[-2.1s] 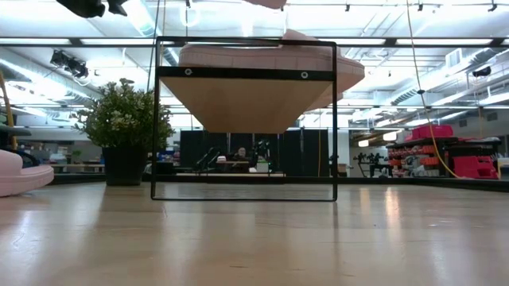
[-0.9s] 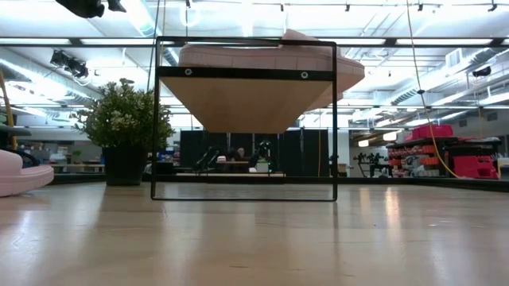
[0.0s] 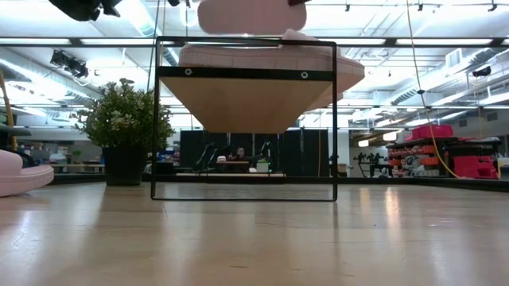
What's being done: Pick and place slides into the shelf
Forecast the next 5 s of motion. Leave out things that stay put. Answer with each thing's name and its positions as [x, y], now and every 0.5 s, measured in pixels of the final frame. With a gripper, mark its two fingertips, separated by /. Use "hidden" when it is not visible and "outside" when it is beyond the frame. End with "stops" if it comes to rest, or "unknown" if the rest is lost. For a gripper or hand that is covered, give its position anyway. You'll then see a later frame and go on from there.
pink slide sandal: [252, 11] [254, 44] hidden hidden hidden hidden hidden hidden hidden hidden hidden
robot's right gripper: [290, 3]/[290, 3] [296, 51]/[295, 50] [293, 67]/[292, 66] [294, 74]/[292, 73] [288, 90]/[286, 87] [295, 106]/[292, 104] [293, 100]/[291, 98] [294, 101]/[292, 98] [303, 101]/[301, 99] [306, 98]/[303, 96] [303, 96]/[301, 94]

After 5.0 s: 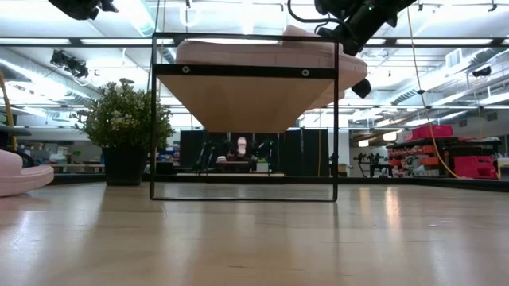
robot's right gripper: [303, 96]/[301, 93] [307, 99]/[305, 97] [312, 103]/[308, 100] [315, 107]/[307, 101] [320, 109]/[308, 102] [320, 108]/[308, 99] [322, 106]/[309, 98] [326, 83]/[313, 72] [322, 10]/[318, 11] outside/[321, 9] [335, 50]/[334, 56]

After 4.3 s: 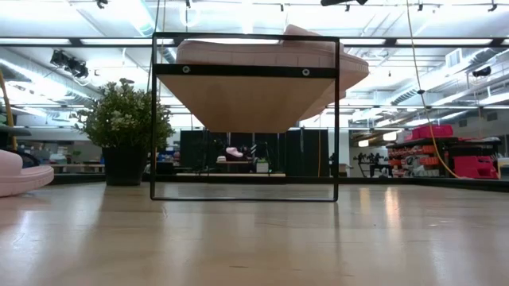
robot's left gripper: outside outside outside outside [56, 45]/[50, 24] [55, 45]/[47, 20] [17, 34]/[9, 12] outside outside outside outside
robot's right gripper: outside/[323, 5] [322, 25]/[321, 34] [328, 52]/[332, 60] [328, 49]/[331, 59] [326, 39]/[329, 52] [315, 20]/[316, 35] outside/[315, 15] outside/[317, 3] outside/[315, 5] outside/[314, 6] outside/[313, 8]

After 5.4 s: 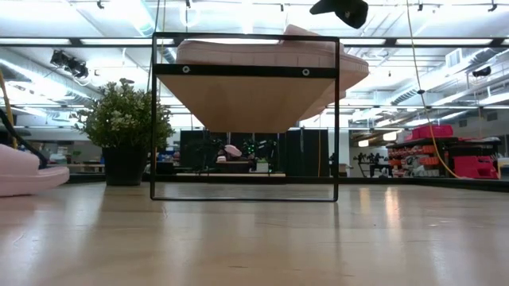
pink slide sandal: [25, 172] [29, 100] hidden hidden hidden hidden hidden hidden hidden hidden [227, 1]
robot's right gripper: outside/[313, 12] outside/[312, 10] outside outside outside outside outside outside outside outside outside

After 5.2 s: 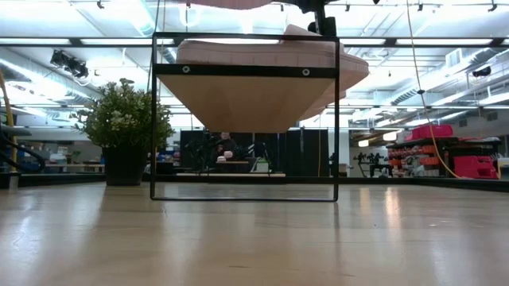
pink slide sandal: [227, 1] [216, 16] [235, 48] hidden hidden hidden hidden hidden hidden [307, 73] [312, 64]
wooden shelf with black metal frame: [245, 117] [245, 117] [245, 117] [245, 117] [245, 117] [239, 113] stops
pink slide sandal: [273, 60] [273, 60] [273, 60] [273, 60] [273, 60] [270, 53] [268, 48] stops
robot's right gripper: outside [275, 4]/[275, 8] [290, 38]/[291, 40] [308, 60]/[309, 63] [322, 74]/[323, 76] [322, 67]/[323, 69] [319, 59]/[320, 62] [345, 50]/[346, 52] [361, 48]/[363, 50] [357, 30]/[358, 32] [357, 22]/[359, 25]

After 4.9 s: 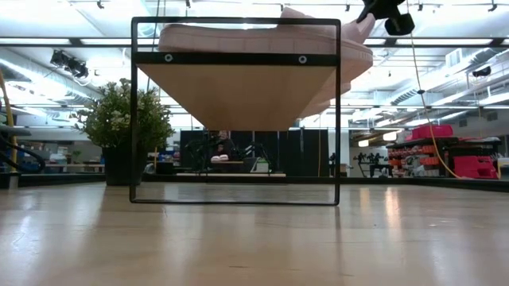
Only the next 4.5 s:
pink slide sandal: [265, 97] [264, 97] [263, 98] [263, 98] [263, 97] [256, 95] [254, 94] [254, 92] stops
wooden shelf with black metal frame: [235, 110] [235, 110] [235, 110] [235, 110] [235, 110] [227, 106] [226, 104] [223, 101] [220, 99] [217, 96]
pink slide sandal: [266, 48] [266, 48] [266, 48] [266, 48] [266, 46] [259, 38] [258, 36] [256, 32] [254, 28] [252, 25]
robot's right gripper: [358, 22]/[359, 25] [343, 28]/[344, 30] [310, 49]/[311, 52] [302, 70]/[303, 72] [303, 81]/[304, 83] [307, 101]/[308, 103] [305, 101]/[306, 102] [304, 94]/[305, 96] [304, 94]/[306, 97] [302, 90]/[307, 97]

